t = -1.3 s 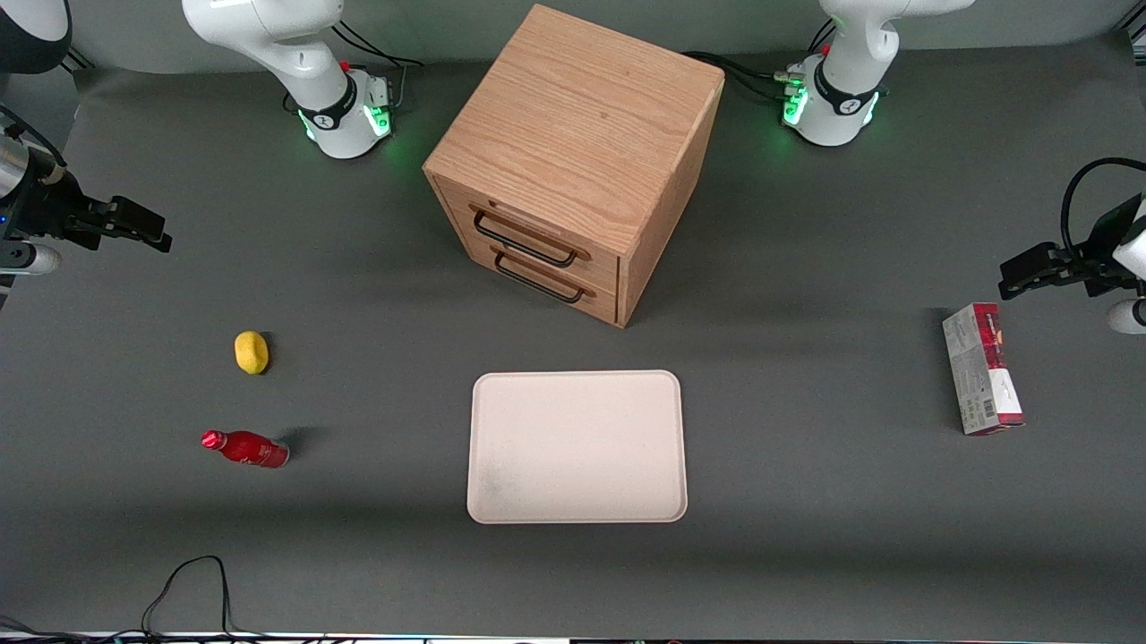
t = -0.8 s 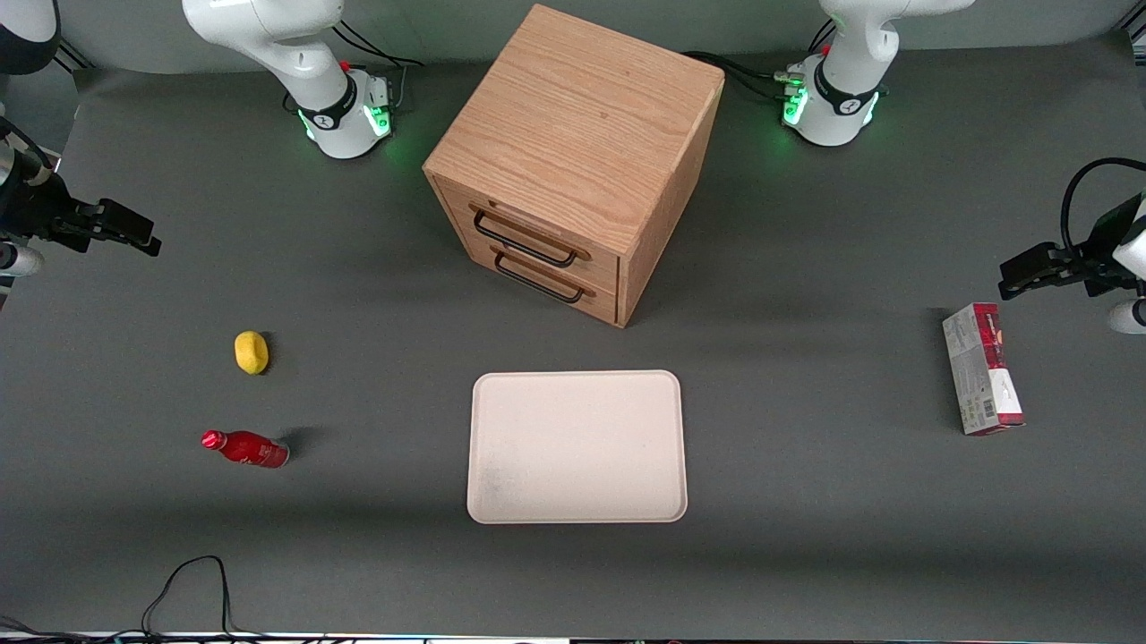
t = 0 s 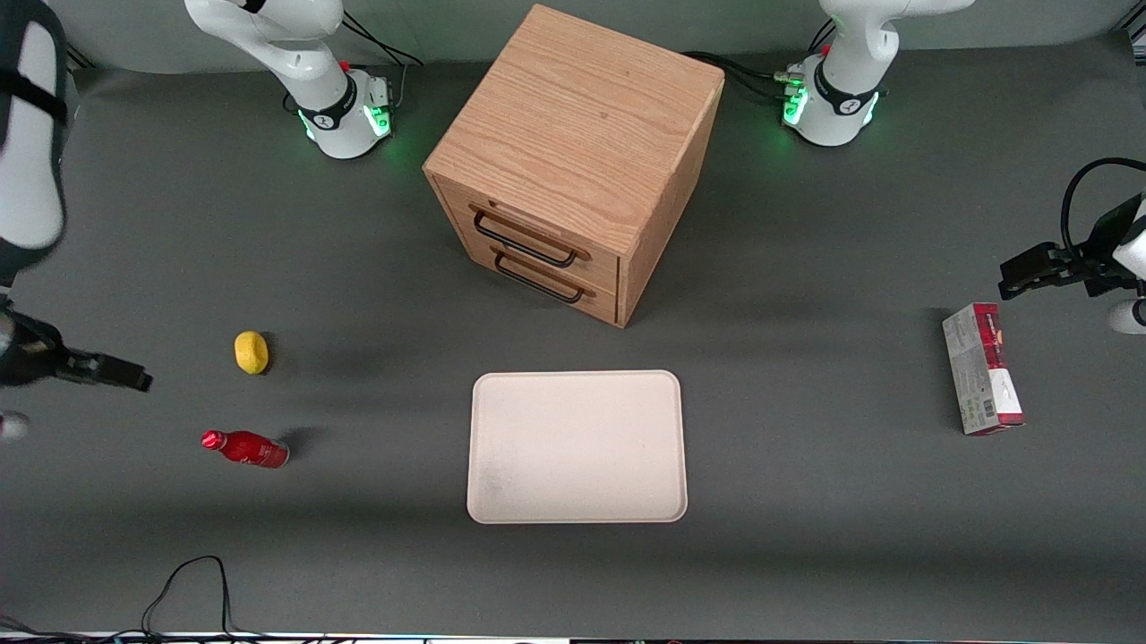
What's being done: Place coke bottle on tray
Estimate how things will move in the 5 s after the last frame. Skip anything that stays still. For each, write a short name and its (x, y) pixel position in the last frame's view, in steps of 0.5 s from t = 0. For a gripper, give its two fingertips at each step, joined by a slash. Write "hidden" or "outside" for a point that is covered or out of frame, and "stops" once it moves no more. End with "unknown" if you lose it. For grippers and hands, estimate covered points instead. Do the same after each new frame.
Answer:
red coke bottle: (249, 449) (249, 449) (249, 449) (249, 449) (252, 453) (217, 417) (332, 409) (424, 426) (460, 452) (489, 472) (492, 474)
gripper: (87, 376)/(147, 384) (161, 438)/(214, 443) (200, 448)/(250, 451) (217, 446)/(249, 448) (221, 451)/(238, 451) (173, 410)/(195, 411) (326, 376)/(348, 381) (392, 414)/(413, 419) (448, 463)/(466, 468) (463, 461)/(481, 465) (459, 467)/(487, 473)

